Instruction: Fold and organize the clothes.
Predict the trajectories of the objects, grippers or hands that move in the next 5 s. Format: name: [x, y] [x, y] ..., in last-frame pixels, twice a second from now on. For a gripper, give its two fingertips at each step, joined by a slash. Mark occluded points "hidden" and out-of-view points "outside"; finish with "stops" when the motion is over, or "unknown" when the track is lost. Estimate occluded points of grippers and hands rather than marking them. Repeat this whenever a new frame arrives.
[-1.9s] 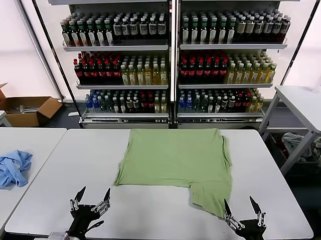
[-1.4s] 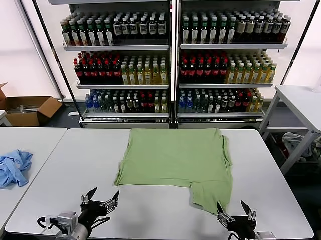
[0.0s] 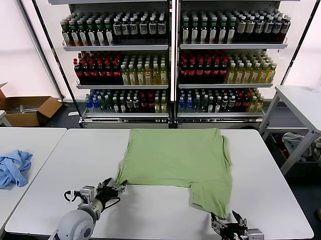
green polo shirt: [178, 161] [178, 161] [179, 161] [177, 164] [175, 167] [173, 166] [173, 159] [172, 157] stops
robot's left gripper: [112, 180]/[126, 181] [118, 181]/[124, 181] [122, 184]/[123, 184] [114, 185]/[115, 186] [111, 198]/[112, 198] [111, 186]/[113, 186] [121, 162]/[122, 162] [122, 151]/[123, 151] [120, 150]/[121, 150] [115, 150]/[123, 151] [108, 150]/[126, 154]
robot's right gripper: [232, 211]/[212, 212] [226, 209]/[215, 209] [225, 206]/[223, 206] [235, 199]/[234, 199] [243, 199]/[241, 199] [240, 176]/[238, 176] [224, 153]/[222, 154] [217, 145]/[215, 146] [213, 146]/[212, 146] [216, 139]/[208, 142] [225, 131]/[206, 135]

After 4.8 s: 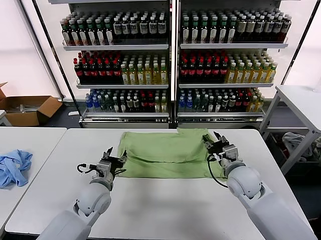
green polo shirt: [171, 155] [171, 155] [171, 155] [171, 155] [171, 155] [171, 155] [171, 157] [168, 163] [165, 180] [163, 193] [162, 195]
robot's left gripper: [111, 148]/[126, 151] [107, 154]/[126, 158] [110, 164]/[129, 168] [110, 168]/[128, 170] [111, 169]/[125, 170] [116, 172]/[123, 172] [120, 174]/[121, 174] [111, 179]/[112, 179] [101, 203]/[102, 204] [92, 219]/[96, 220] [82, 204]/[102, 207]
robot's right gripper: [217, 130]/[202, 135] [232, 136]/[212, 140] [233, 165]/[214, 167] [232, 172]/[214, 174] [229, 171]/[214, 172] [221, 172]/[215, 173] [222, 171]/[221, 171] [226, 180]/[224, 180] [226, 206]/[224, 206] [227, 222]/[221, 224] [237, 202]/[217, 209]

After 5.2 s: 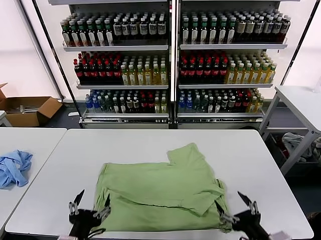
green polo shirt: [162, 195] [162, 195] [162, 195] [162, 195] [162, 195] [162, 195] [162, 195] [162, 195] [162, 195] [162, 198] [162, 204]
robot's left gripper: [86, 188]/[110, 191] [102, 164]/[123, 168] [107, 159]/[125, 163] [105, 158]/[122, 161] [99, 163]/[116, 165] [101, 168]/[117, 170] [110, 170]/[116, 171] [113, 166]/[114, 166] [108, 160]/[109, 161] [105, 170]/[106, 170] [105, 179]/[106, 180]
robot's right gripper: [237, 182]/[215, 189] [214, 145]/[197, 150] [202, 137]/[187, 142] [202, 141]/[187, 146] [201, 145]/[186, 149] [200, 148]/[186, 152] [195, 151]/[187, 154] [194, 152]/[193, 153] [200, 146]/[199, 146] [199, 158]/[198, 159] [206, 174]/[205, 175]

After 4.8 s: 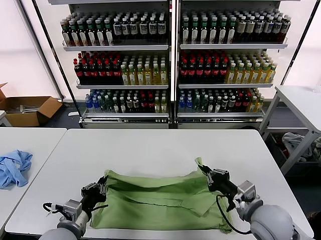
green polo shirt: [162, 203] [162, 207] [162, 208] [163, 210] [165, 210] [165, 210] [166, 210] [166, 210] [166, 210] [167, 210] [156, 205]
robot's left gripper: [106, 177]/[107, 177] [105, 184]/[106, 185] [106, 194]/[107, 194] [105, 199]/[106, 200] [100, 193]/[107, 196] [76, 178]/[97, 183] [82, 193]/[105, 195] [91, 202]/[113, 202] [94, 202]/[114, 201] [104, 203]/[115, 203] [96, 186]/[97, 186]
robot's right gripper: [202, 169]/[201, 169] [211, 180]/[210, 181] [213, 191]/[212, 192] [223, 199]/[222, 199] [239, 200]/[227, 200] [263, 187]/[237, 183] [262, 173]/[237, 173] [271, 172]/[247, 173] [276, 172]/[251, 173] [274, 172]/[249, 173] [272, 170]/[247, 171]

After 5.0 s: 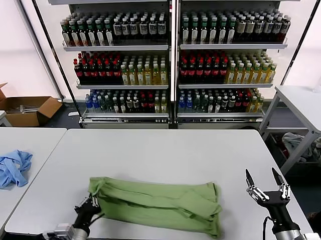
green polo shirt: [156, 205] [92, 195] [92, 194] [106, 195] [109, 196] [111, 196] [113, 196] [113, 196] [113, 196] [115, 196] [116, 196]
robot's left gripper: [96, 186]/[97, 186] [32, 176]/[34, 175] [52, 166]/[54, 166] [99, 171]/[100, 171] [125, 180]/[126, 180] [132, 180]/[140, 182] [136, 176]/[157, 182] [91, 175]/[113, 177] [73, 188]/[94, 187] [79, 193]/[98, 191] [89, 190]/[97, 190]
robot's right gripper: [272, 170]/[247, 171] [270, 169]/[246, 170] [268, 169]/[244, 170] [267, 168]/[243, 169] stops

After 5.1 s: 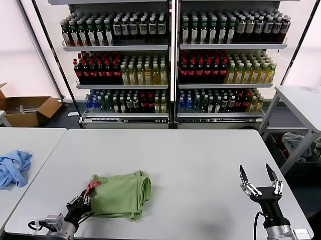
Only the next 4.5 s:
green polo shirt: [116, 196] [74, 176] [63, 170] [89, 180] [105, 176] [114, 179] [114, 179] [114, 179] [116, 178] [120, 178]
robot's left gripper: [89, 189]/[94, 189] [58, 165]/[60, 165] [41, 148]/[43, 148] [114, 182]/[115, 182] [130, 164]/[134, 165] [123, 144]/[141, 149] [101, 149]/[126, 154] [96, 154]/[121, 159] [93, 156]/[118, 161] [95, 158]/[119, 162]
robot's right gripper: [266, 166]/[241, 167] [263, 162]/[239, 163] [264, 163]/[239, 164] [262, 165]/[238, 166] [260, 163]/[236, 165] [246, 162]/[223, 164] [192, 165]/[173, 167] [162, 173]/[145, 178] [150, 174]/[138, 177] [142, 175]/[140, 175]

